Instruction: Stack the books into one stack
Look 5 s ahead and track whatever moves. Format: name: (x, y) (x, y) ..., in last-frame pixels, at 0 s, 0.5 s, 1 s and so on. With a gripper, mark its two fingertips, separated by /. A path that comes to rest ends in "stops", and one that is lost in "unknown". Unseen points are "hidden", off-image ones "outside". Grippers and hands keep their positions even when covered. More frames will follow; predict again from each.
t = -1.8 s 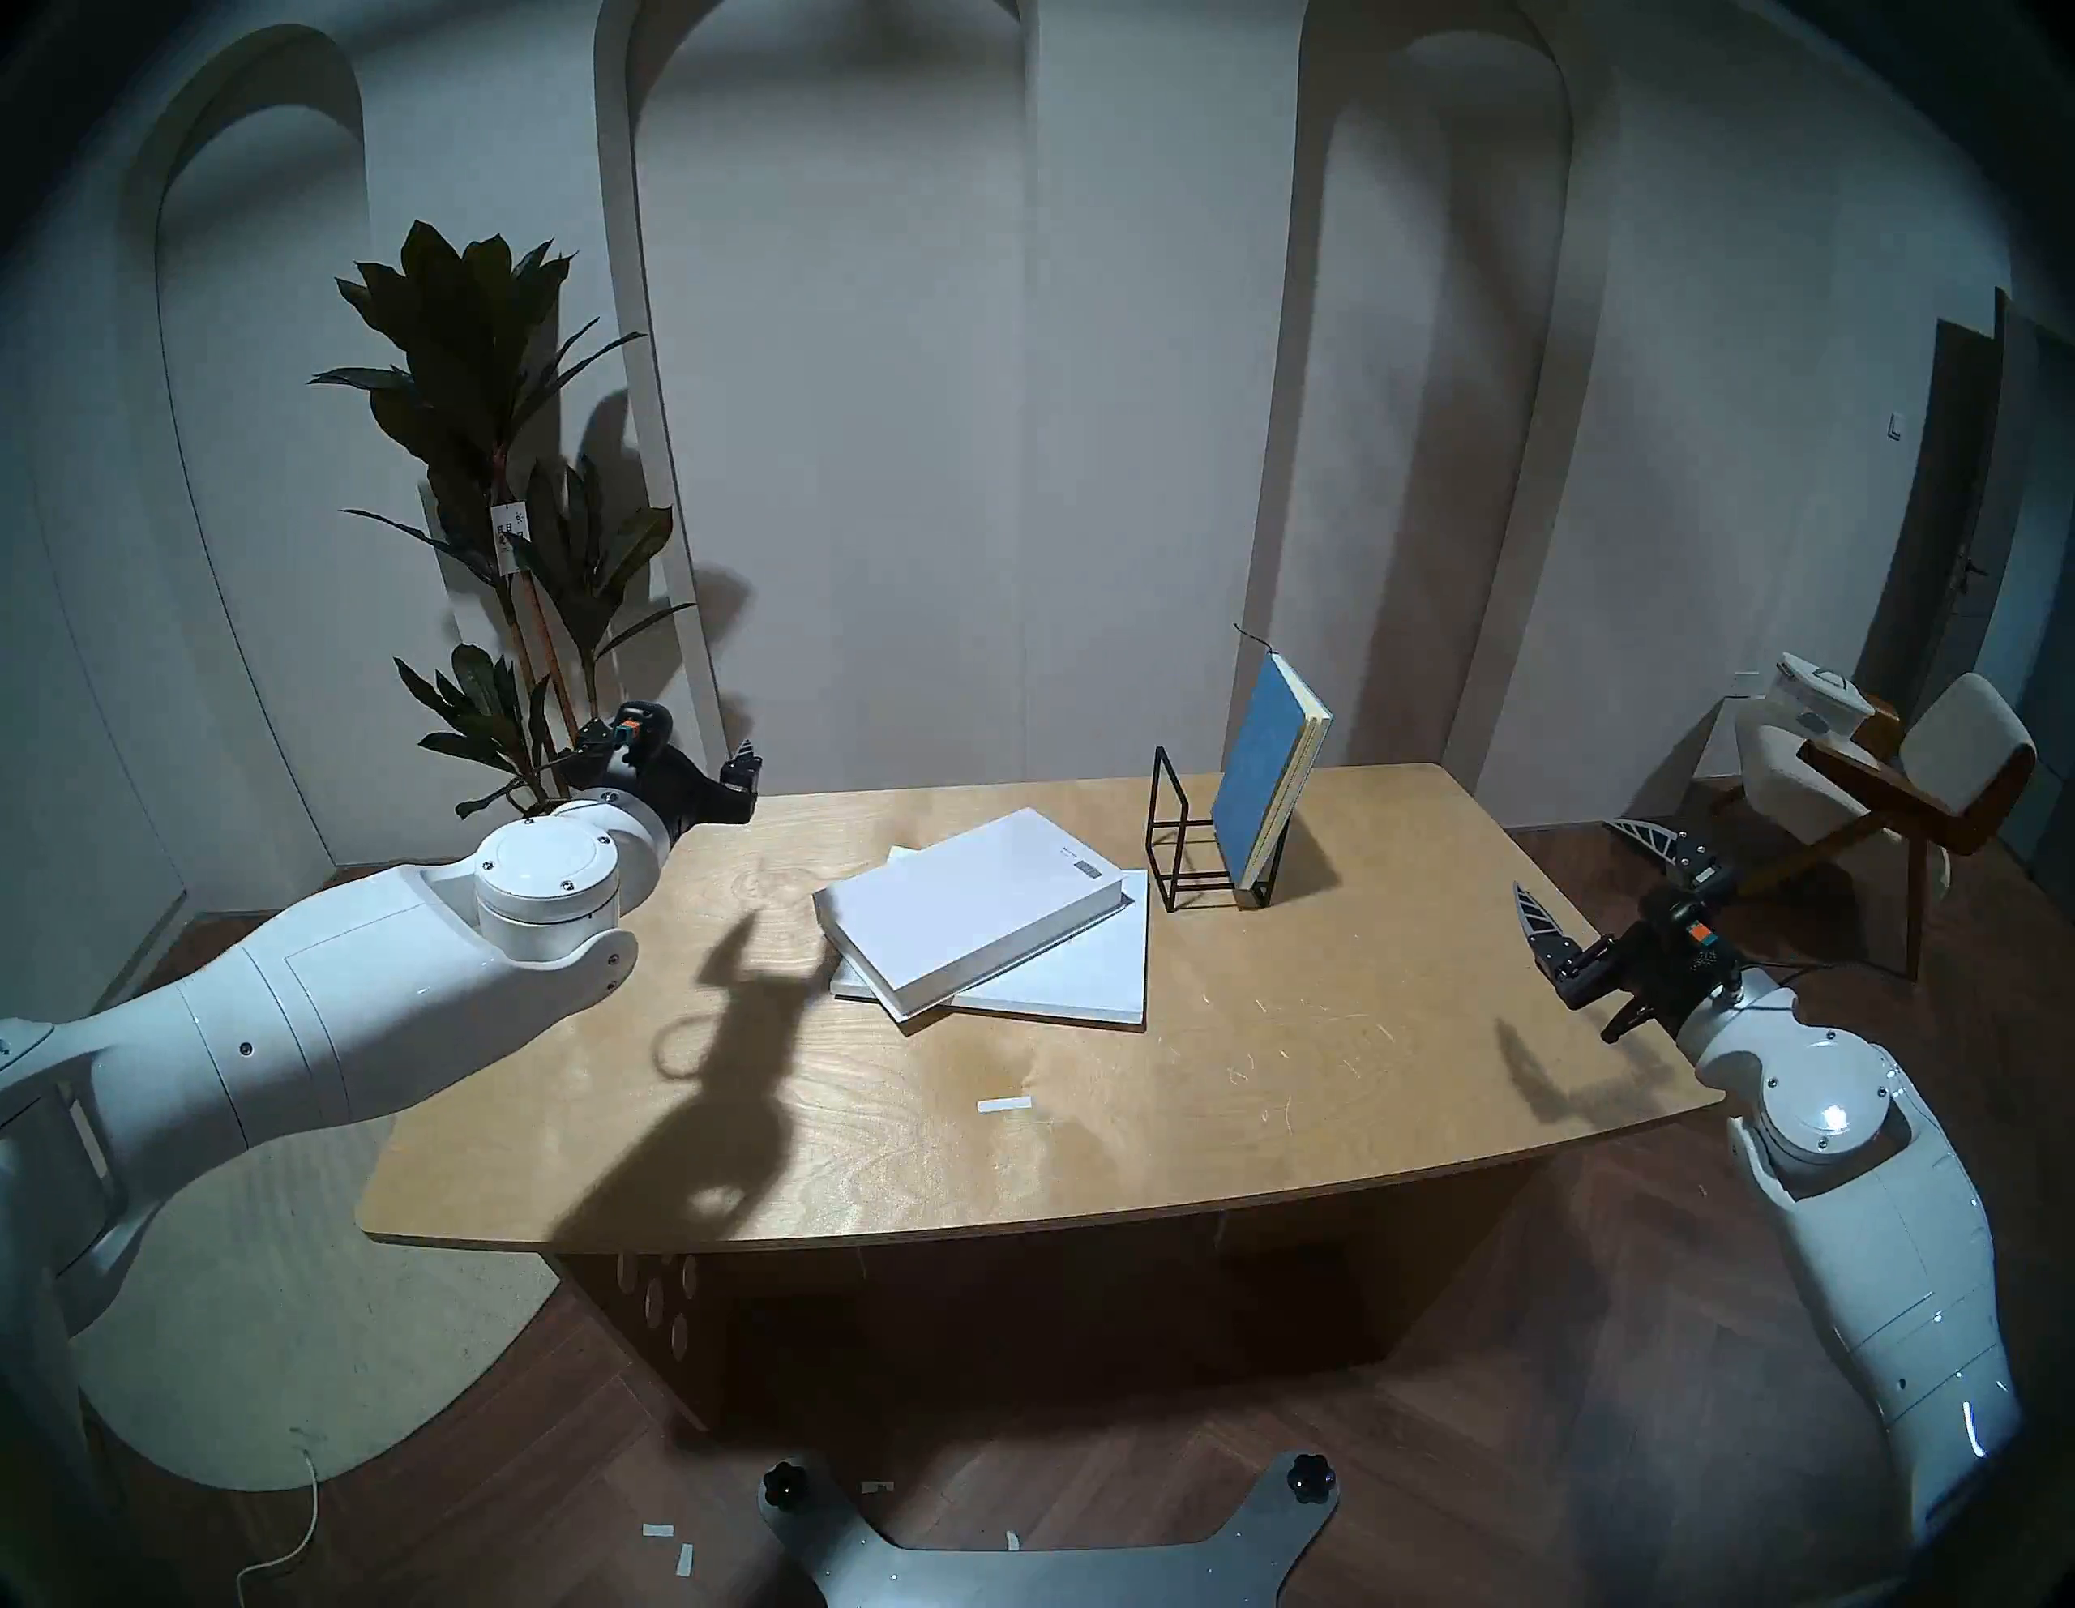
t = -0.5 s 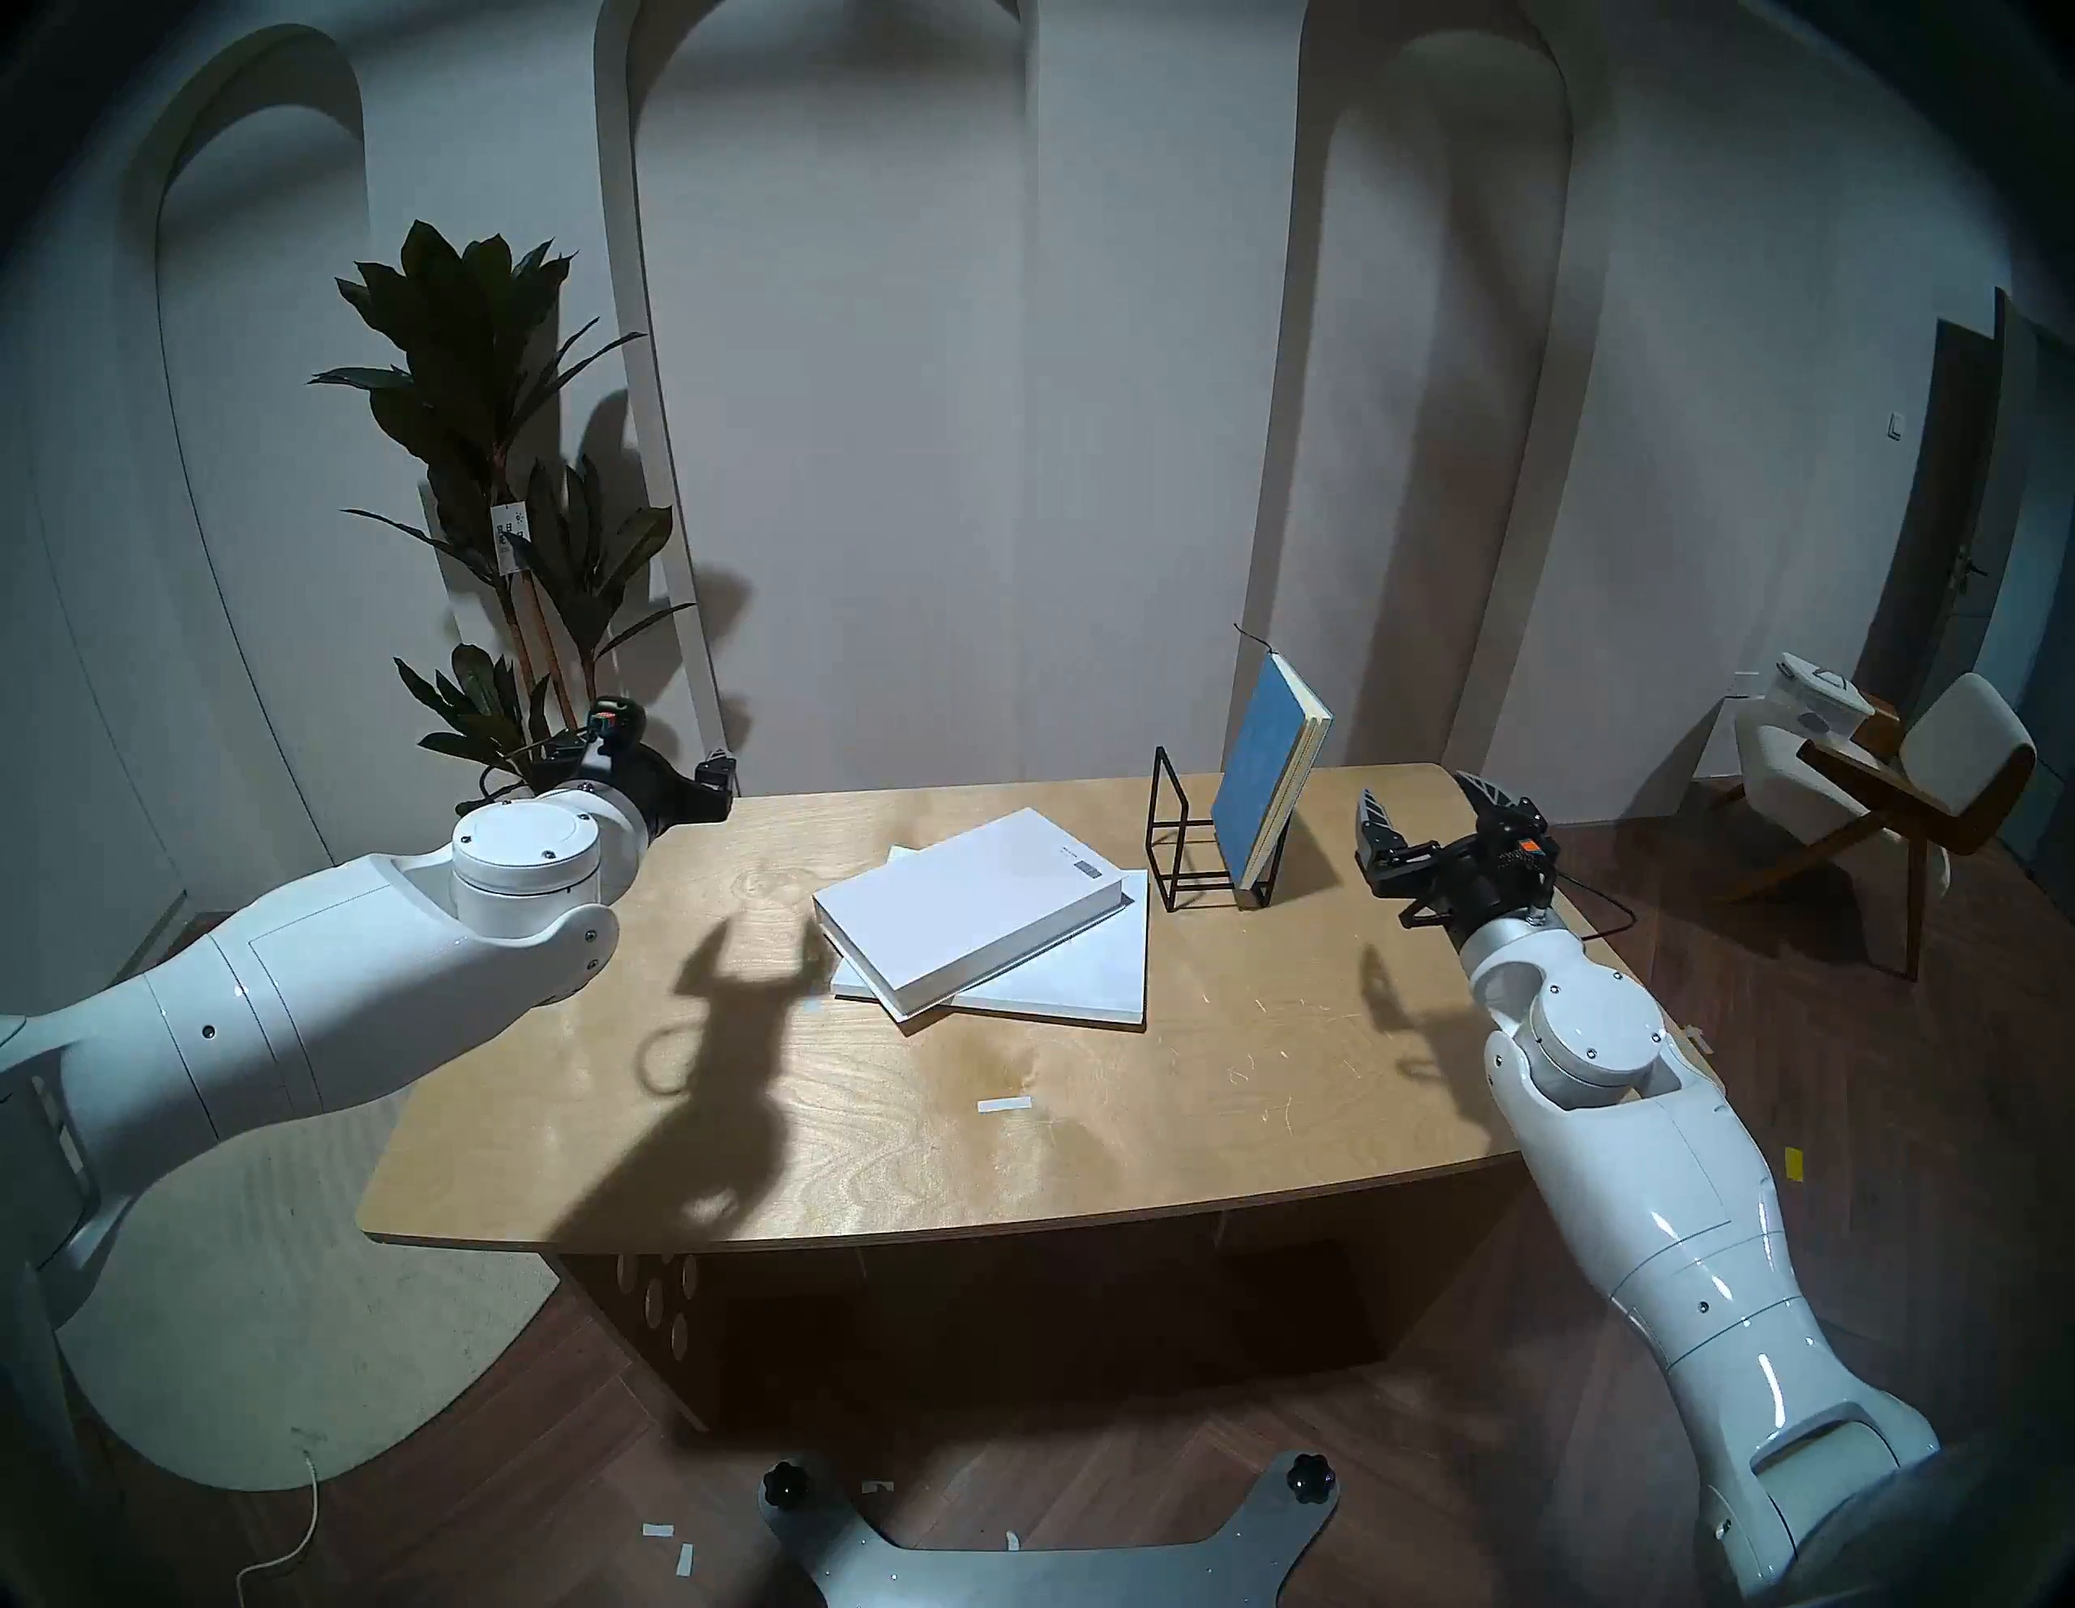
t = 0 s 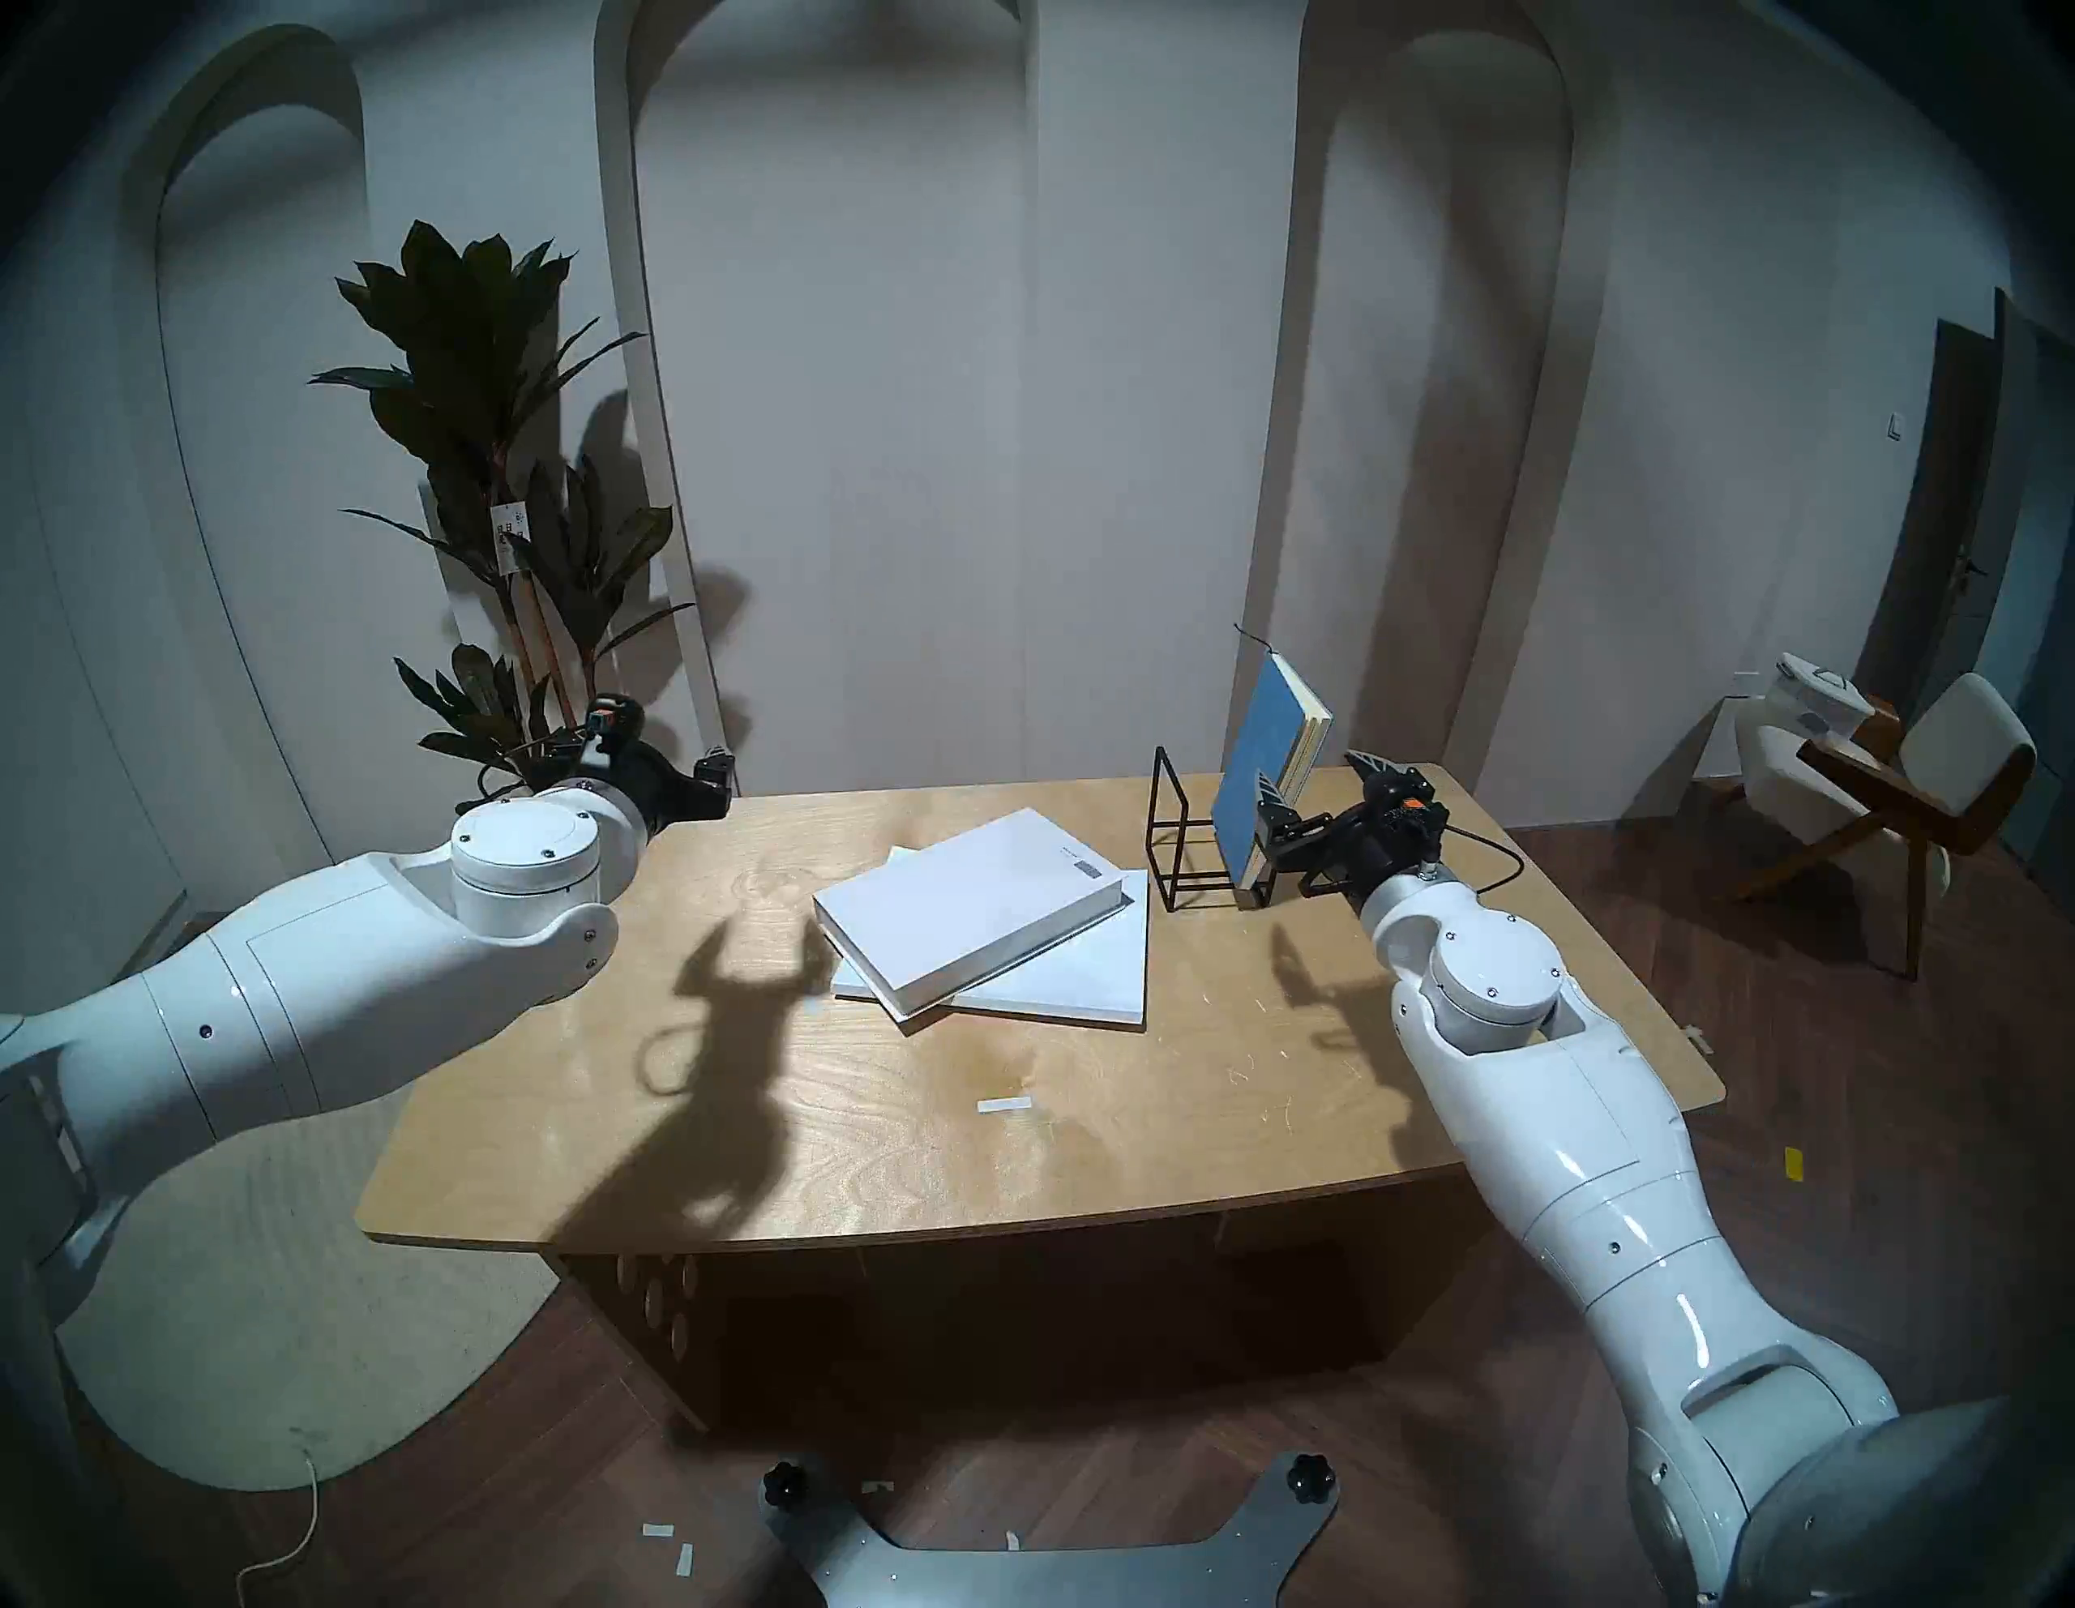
blue book: (1268, 772) (1268, 772) (1268, 769) (1268, 766) (1268, 765) (1268, 765) (1268, 765) (1268, 765) (1268, 765) (1255, 762) (1268, 726)
robot's right gripper: (1334, 750)/(1252, 768) (1301, 750)/(1222, 769) (1306, 728)/(1225, 743) (1305, 718)/(1216, 729) (1341, 719)/(1254, 734) (1345, 746)/(1267, 772) (1349, 756)/(1275, 784) (1323, 740)/(1253, 772) (1293, 729)/(1226, 763) (1264, 736)/(1250, 742) (1267, 721)/(1259, 725)

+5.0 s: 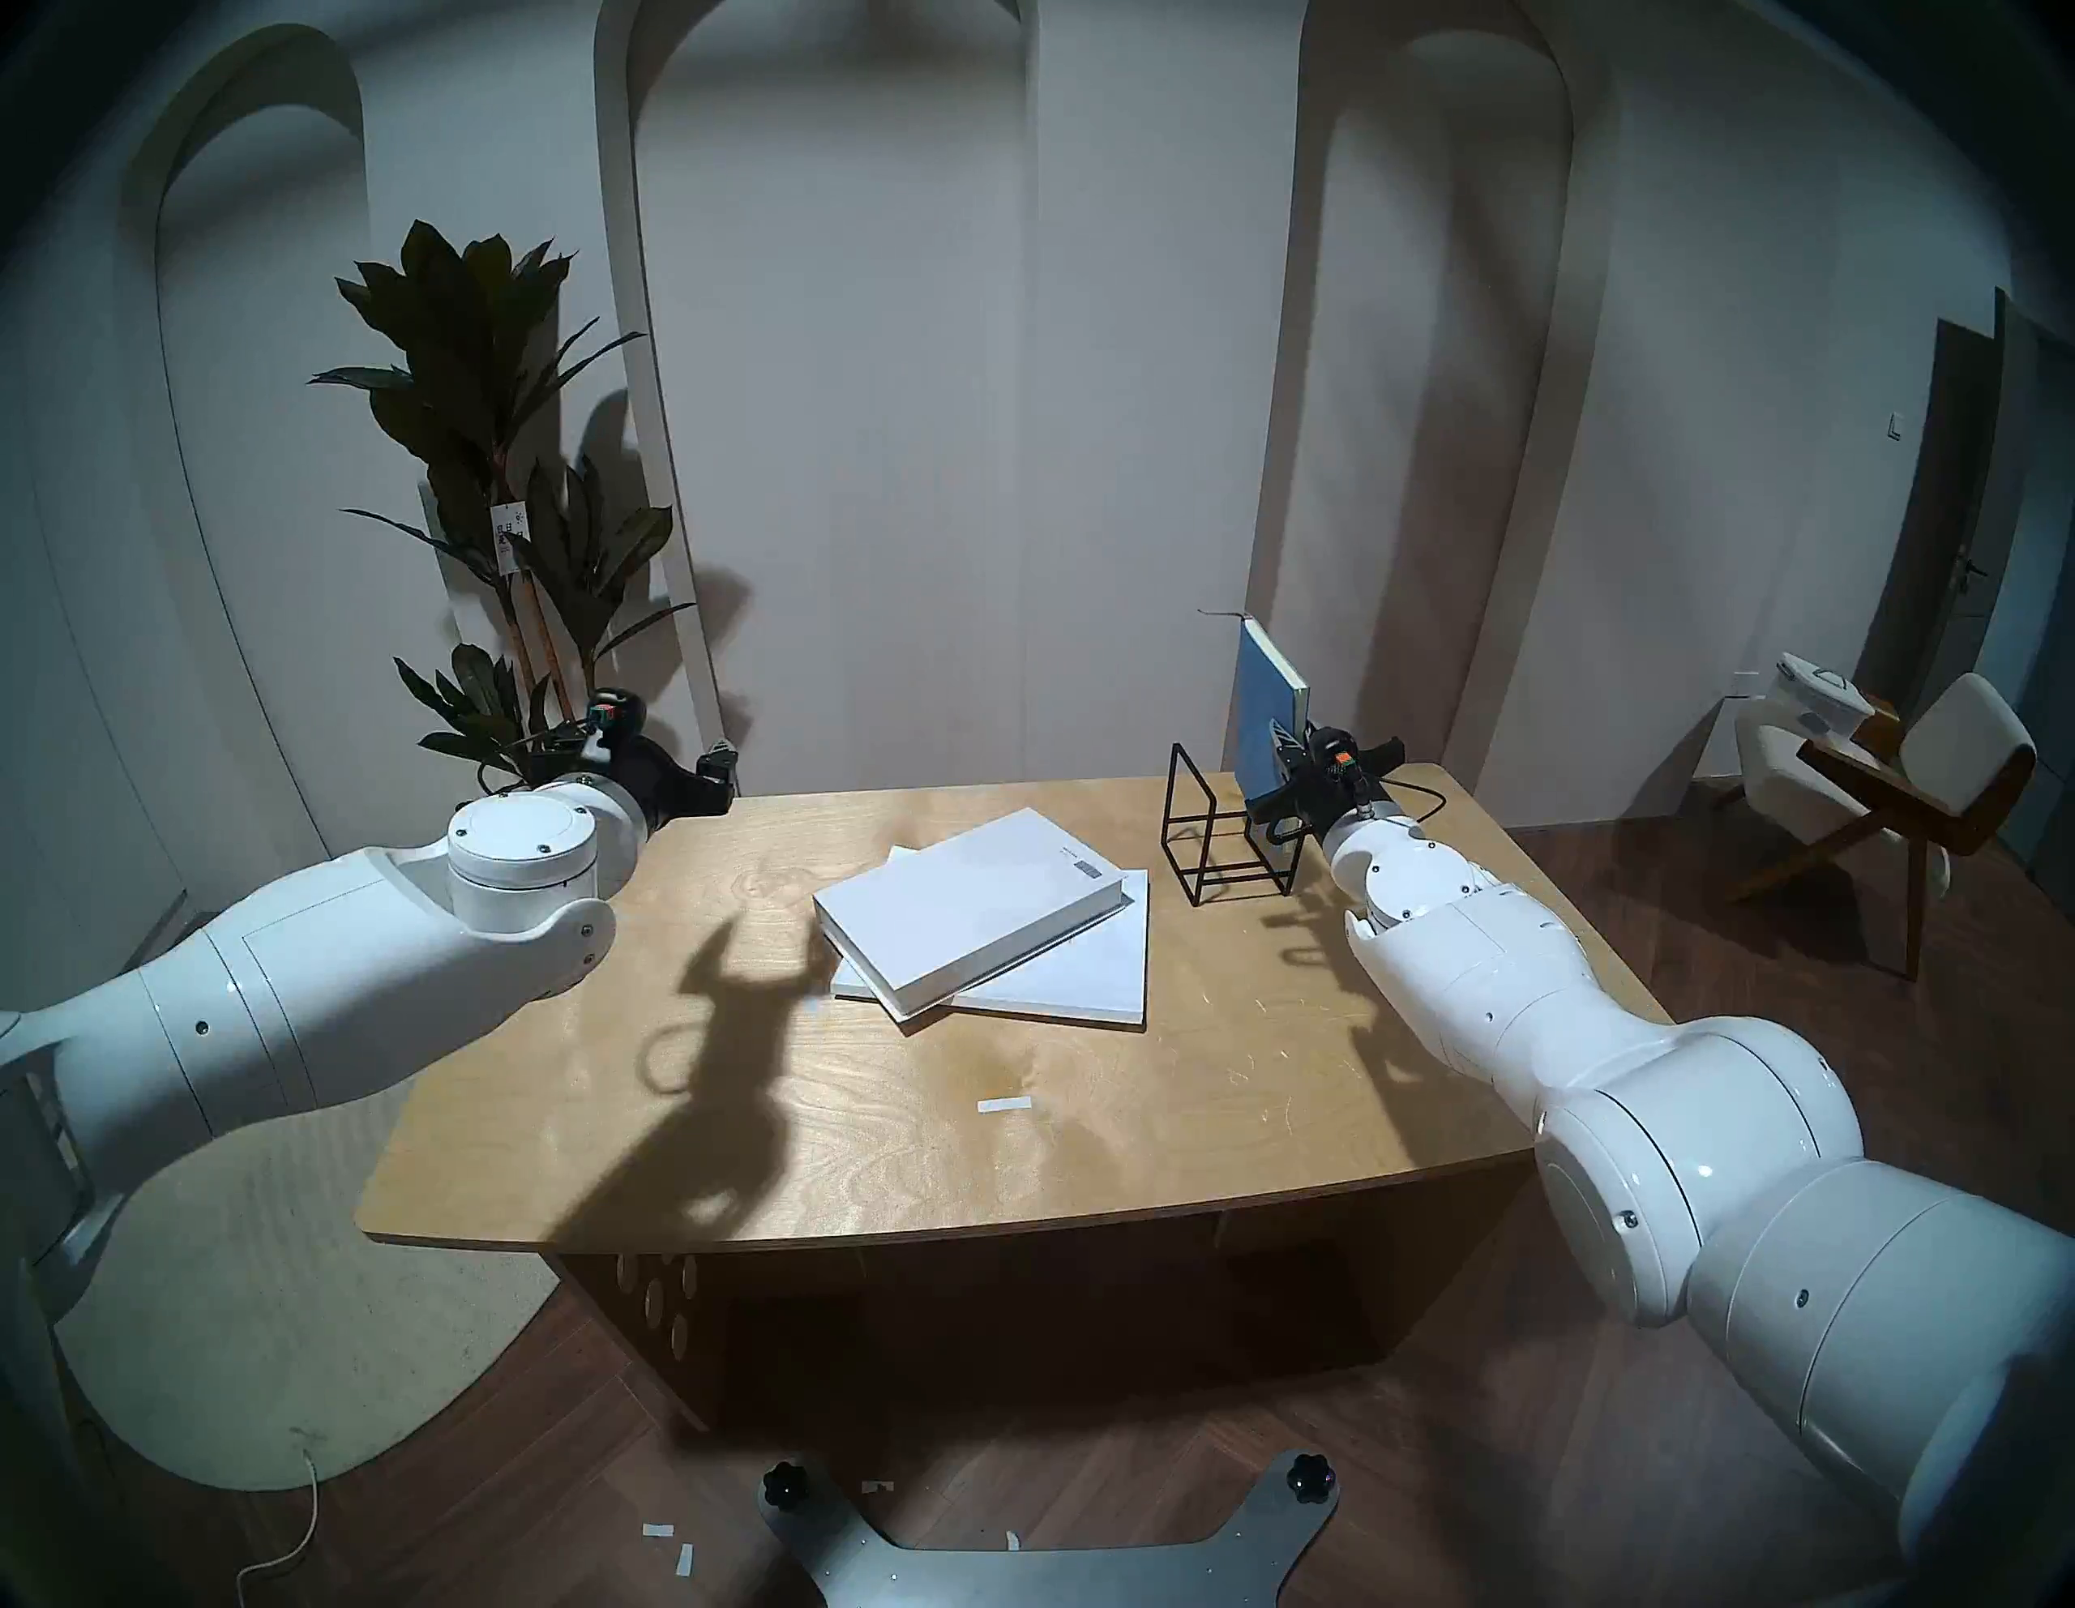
blue book: (1268, 726) (1284, 605) (1251, 528) (1146, 588) (1061, 719) (1025, 803) (1015, 849) (1005, 895) stops
robot's right gripper: (1267, 721)/(1259, 725) (1280, 627)/(1271, 630) (1268, 521)/(1260, 525) (1167, 581)/(1160, 589) (1089, 703)/(1086, 712) (1020, 801)/(1020, 808) (975, 833)/(975, 839) (983, 911)/(984, 918) (1006, 892)/(1001, 973) (1035, 839)/(1006, 924) (1175, 706)/(1119, 778)

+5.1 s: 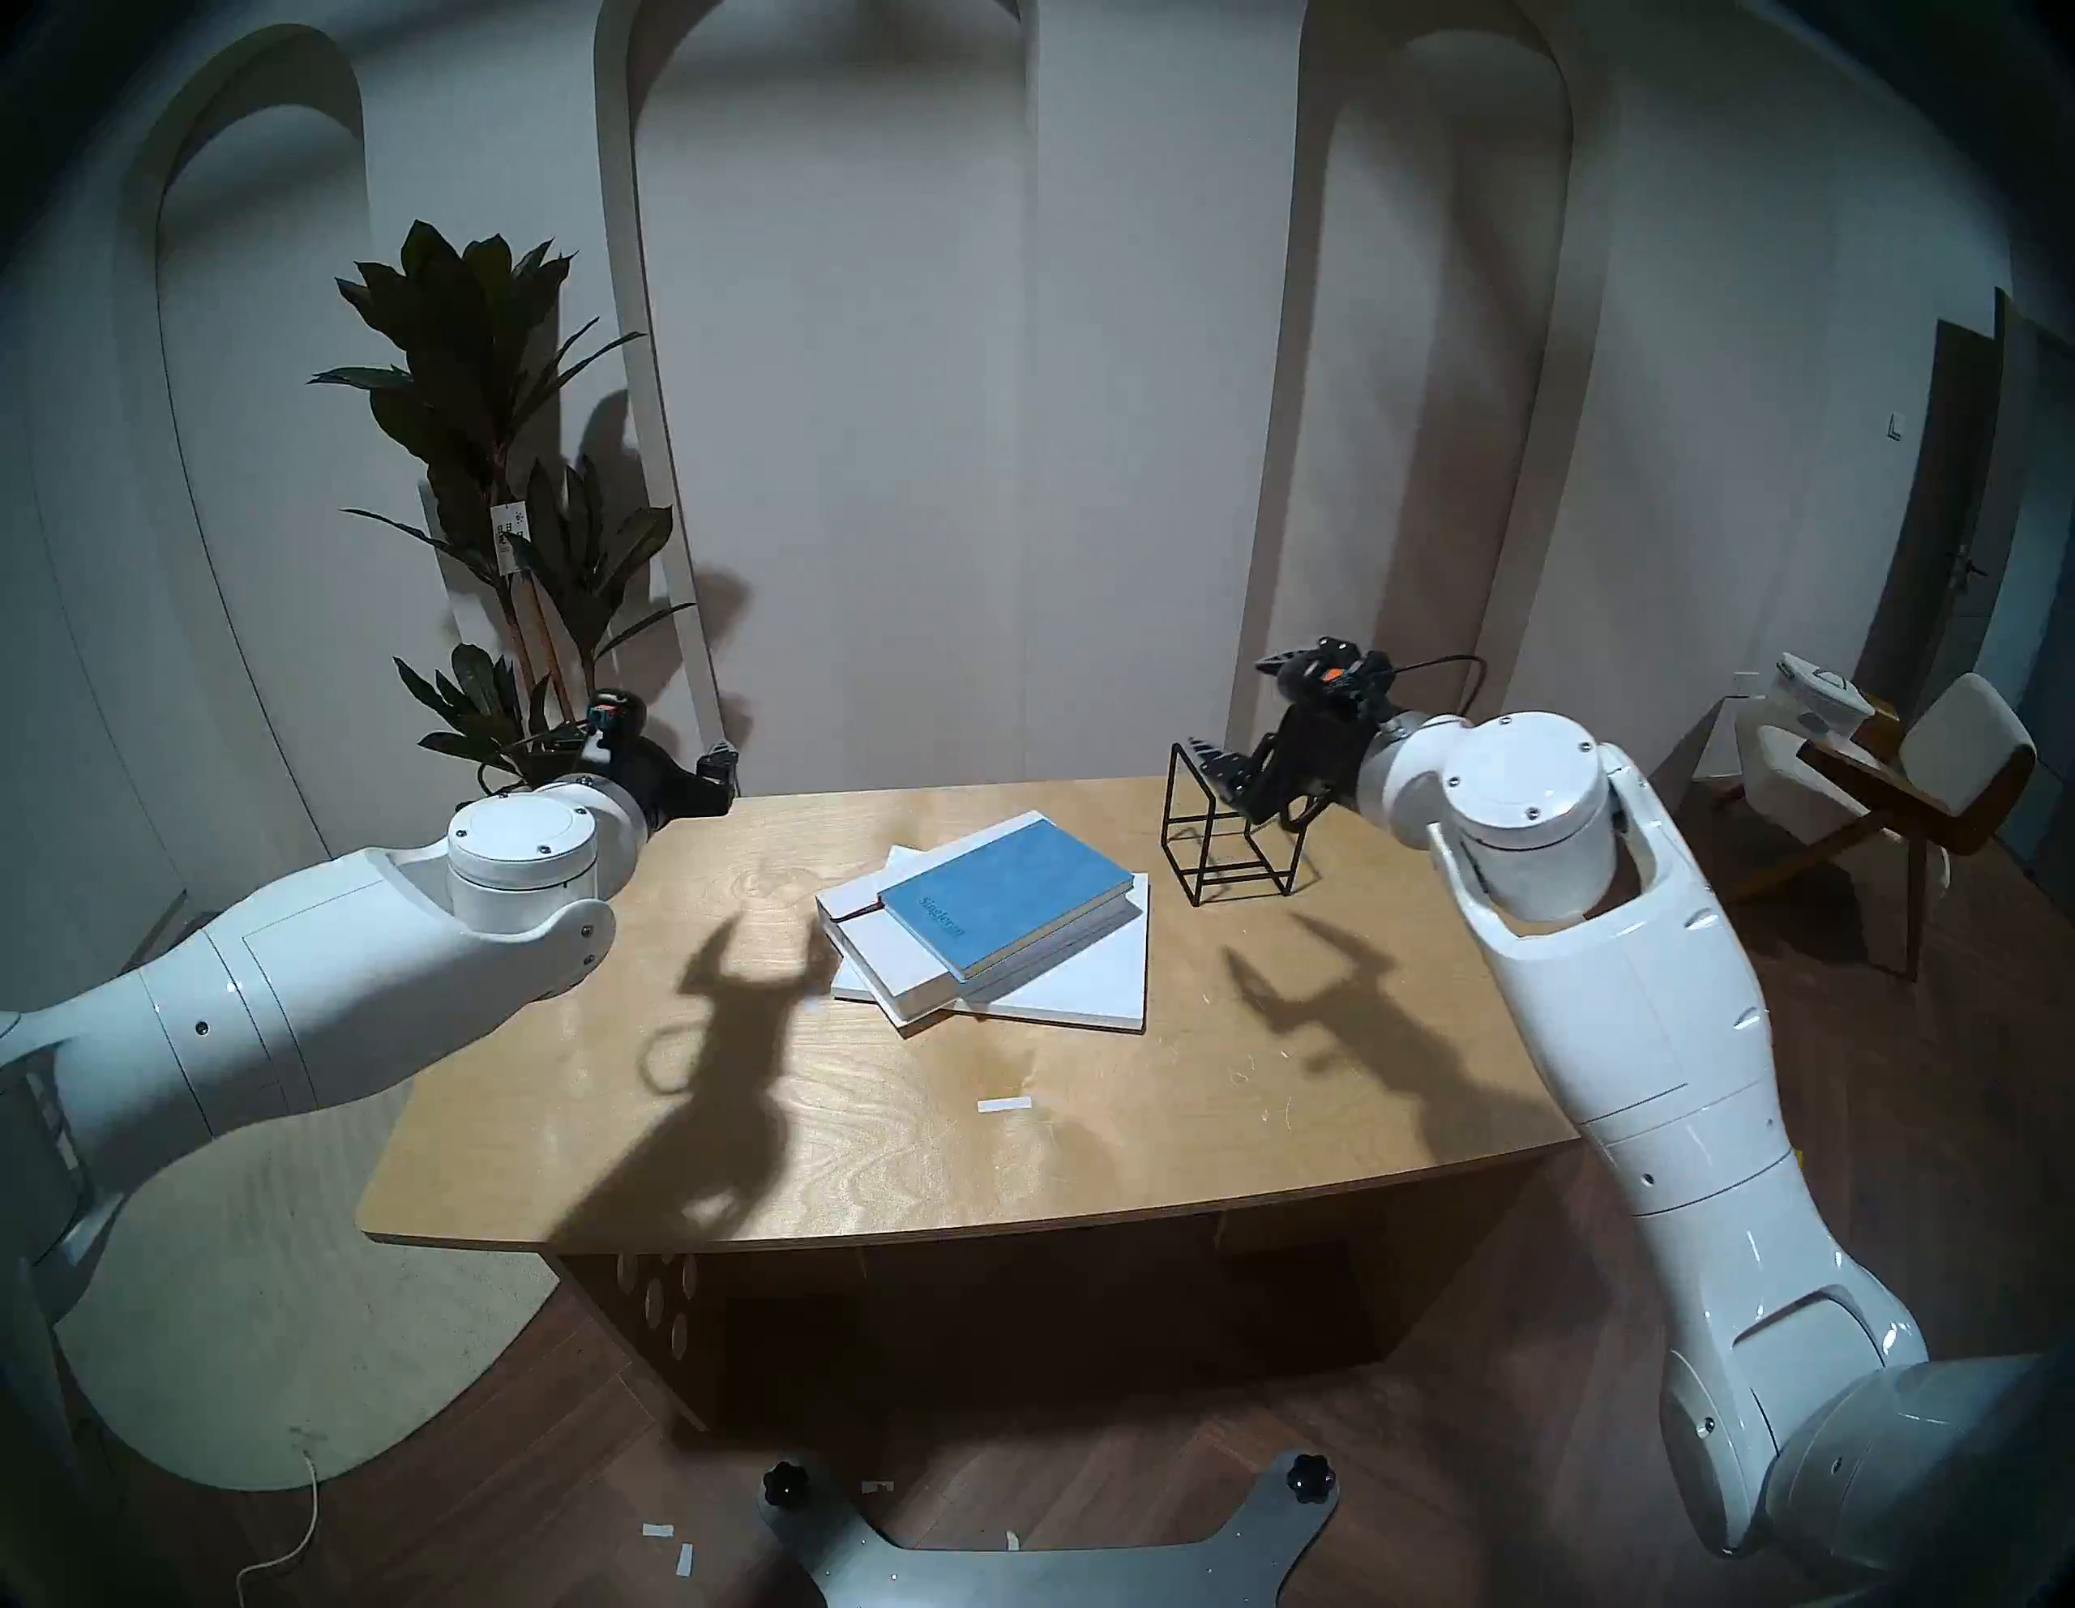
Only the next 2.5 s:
robot's right gripper: (1219, 679)/(1157, 749) (1406, 626)/(1326, 687) (1540, 644)/(1447, 691) (1533, 694)/(1444, 737) (1516, 678)/(1430, 720) (1524, 663)/(1436, 703)

